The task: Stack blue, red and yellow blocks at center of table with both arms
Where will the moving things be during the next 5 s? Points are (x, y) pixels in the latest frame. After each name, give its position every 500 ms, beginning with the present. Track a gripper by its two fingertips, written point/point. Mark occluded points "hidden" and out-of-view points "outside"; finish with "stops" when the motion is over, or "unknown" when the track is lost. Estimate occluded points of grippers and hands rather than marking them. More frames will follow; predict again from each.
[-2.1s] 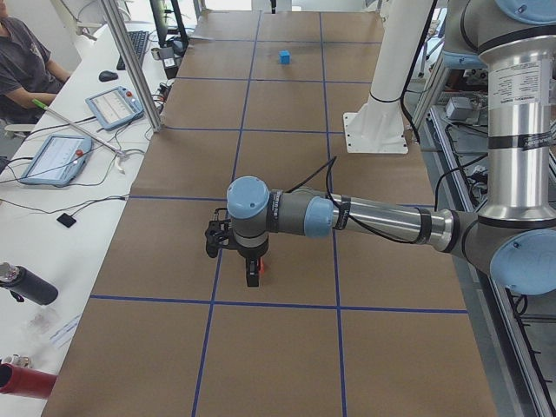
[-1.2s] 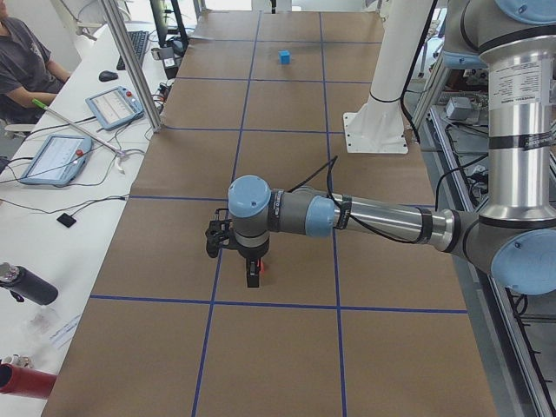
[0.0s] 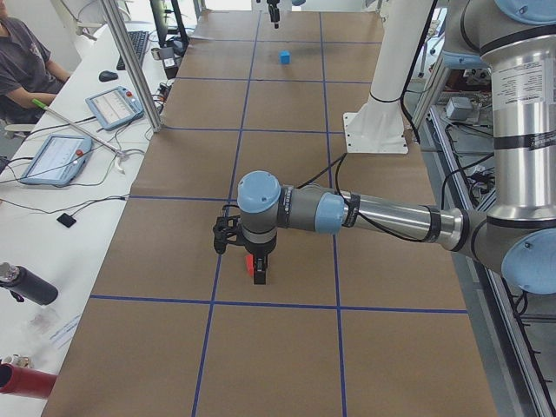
blue block: (285, 57) (285, 57) (285, 57) (284, 58) (283, 58) (268, 61) (260, 78) (259, 100) (259, 116) (260, 120) (261, 124)
robot's left gripper: (260, 280)/(261, 250) (260, 280)/(262, 250) (261, 280)/(262, 250) (260, 279)/(262, 249) (260, 279)/(262, 249) (259, 271)/(261, 241) (256, 268)/(259, 239) (257, 271)/(260, 241) (259, 276)/(261, 247) stops
robot's right gripper: (278, 30)/(275, 24) (285, 50)/(282, 45) (287, 58)/(285, 51) (289, 62)/(287, 55) (289, 63)/(287, 59) (275, 65)/(273, 61) (263, 81)/(262, 76) (263, 108)/(264, 102) (264, 124)/(266, 117) (265, 128)/(267, 122) (265, 131)/(267, 124)

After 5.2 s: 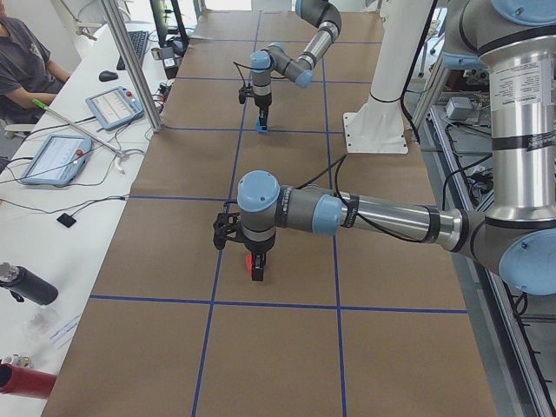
robot's right gripper: (266, 131)/(267, 124) (266, 131)/(267, 124) (266, 131)/(267, 125) (267, 132)/(267, 125) (267, 132)/(267, 125) (266, 133)/(267, 125) (265, 132)/(266, 120) (267, 113)/(268, 103) (269, 105)/(270, 96) stops

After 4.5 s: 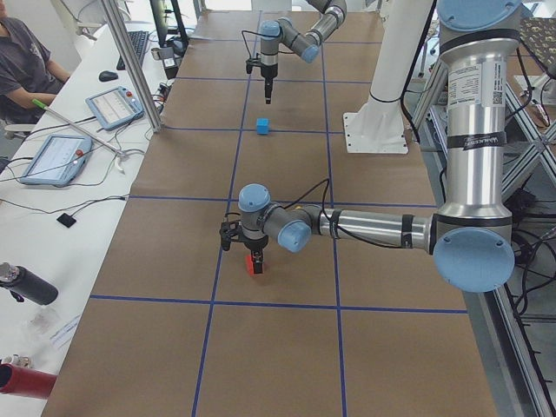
red block: (255, 265) (255, 265) (255, 262) (254, 258) (254, 254) (254, 200) (254, 146) (255, 109) (255, 111) (259, 113) (261, 115)
robot's left gripper: (257, 272)/(256, 249) (255, 273)/(253, 250) (256, 275)/(254, 252) (255, 276)/(254, 254) (254, 263)/(254, 250) (243, 192)/(242, 180) (256, 136)/(256, 127) (255, 115)/(256, 108) (254, 119)/(256, 112) (260, 121)/(261, 114) (261, 122)/(262, 115)
robot's right gripper: (269, 105)/(270, 95) (269, 105)/(270, 95) (269, 105)/(270, 95) (269, 105)/(270, 95) (269, 103)/(270, 93) (267, 89)/(268, 79) (263, 70)/(263, 61) (264, 59)/(264, 50) (264, 51)/(264, 43) stops

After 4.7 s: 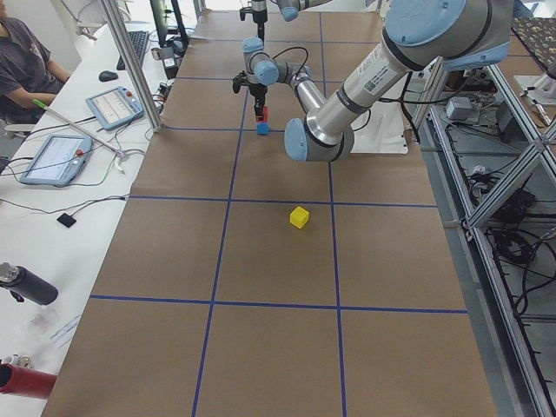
robot's left gripper: (262, 121)/(263, 114) (260, 122)/(262, 115) (261, 123)/(262, 116) (261, 123)/(263, 116) (261, 123)/(263, 116) (261, 124)/(263, 117) (261, 124)/(263, 116) (262, 124)/(264, 116) (261, 123)/(264, 111) (270, 126)/(273, 112) (291, 176)/(290, 158)

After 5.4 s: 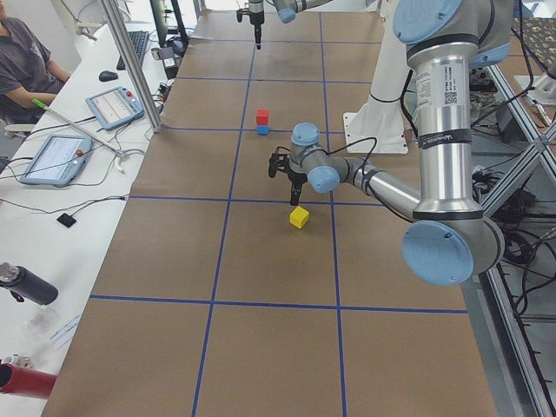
yellow block: (299, 217) (299, 217) (299, 217) (299, 217) (299, 217) (299, 217) (300, 217) (293, 184) (281, 138) (269, 121) (259, 105)
robot's left gripper: (293, 205)/(297, 186) (290, 218)/(303, 201) (290, 221)/(303, 204) (289, 222)/(301, 206) (290, 225)/(302, 209) (291, 226)/(303, 210) (294, 225)/(303, 213) (294, 201)/(301, 192) (279, 138)/(282, 128) (261, 114)/(262, 106) (258, 111)/(260, 104)

